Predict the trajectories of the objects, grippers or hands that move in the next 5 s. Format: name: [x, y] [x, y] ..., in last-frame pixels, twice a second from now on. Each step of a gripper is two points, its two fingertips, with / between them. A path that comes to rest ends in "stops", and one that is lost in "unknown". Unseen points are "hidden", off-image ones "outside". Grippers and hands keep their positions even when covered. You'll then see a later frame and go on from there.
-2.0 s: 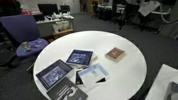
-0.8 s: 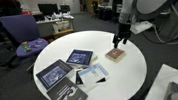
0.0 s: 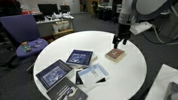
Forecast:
gripper: [123, 44]/[115, 48] [123, 51]/[115, 54] [121, 60]/[114, 62] [112, 59]/[105, 60] [106, 61]/[99, 61] [106, 61]/[99, 61] [106, 63]/[99, 63] [103, 63]/[95, 63] [101, 65]/[94, 65] [99, 66]/[94, 66] [97, 66]/[95, 66]

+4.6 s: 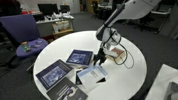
light blue and white book: [92, 76] [91, 75] [90, 75] [91, 71] [92, 67] [101, 59] [107, 53] [111, 57] [112, 61] stops
gripper: [99, 66]/[94, 66] [97, 66]/[95, 66] [95, 64]/[94, 64] [93, 59]/[92, 59] [96, 54]/[95, 54] [105, 47]/[104, 47] [108, 41]/[107, 41] [109, 42]/[108, 41] [115, 48]/[110, 48] [119, 54]/[111, 54] [119, 54]/[111, 54]

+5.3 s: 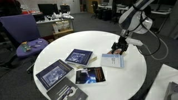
light blue and white book: [112, 61] [112, 61] [112, 61] [112, 61] [112, 61] [112, 61] [111, 61] [109, 59] [111, 57] [114, 54] [117, 52]
gripper: [120, 55]/[113, 54] [125, 56]/[118, 54] [129, 62]/[122, 60] [129, 64]/[123, 61] [127, 61]/[121, 59] [124, 60]/[118, 58] [119, 60]/[117, 59] [116, 58]/[115, 58] [115, 55]/[114, 55] [118, 54]/[117, 53] [121, 48]/[120, 47]

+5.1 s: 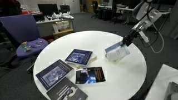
thick red paperback book: [115, 54] [115, 54] [115, 54] [117, 53] [119, 53] stops
gripper: [122, 48]/[121, 47] [122, 48]/[121, 47] [121, 48]/[121, 47] [122, 46]/[121, 45] [123, 46]/[122, 45] [124, 46]/[123, 46] [128, 51]/[125, 50] [131, 51]/[126, 49] [132, 49]/[126, 47] [132, 49]/[125, 49] [130, 48]/[123, 47]

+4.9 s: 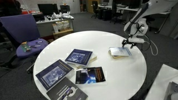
gripper: [131, 48]/[123, 47] [127, 49]/[120, 47] [126, 48]/[119, 46] [124, 47]/[117, 44] [124, 48]/[116, 45] [122, 53]/[113, 51] [122, 59]/[113, 57] [128, 60]/[119, 60] [129, 59]/[122, 59] [128, 55]/[121, 55] [126, 55]/[119, 55]

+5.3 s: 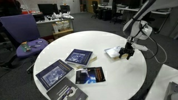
gripper: [127, 59]/[120, 59] [122, 54]/[115, 53] [114, 51]/[106, 50] [110, 55]/[102, 55] [107, 56]/[100, 56] [107, 55]/[100, 55] [110, 53]/[102, 53] [109, 53]/[102, 53] [103, 50]/[96, 49] [109, 44]/[102, 43] [114, 43]/[107, 42]

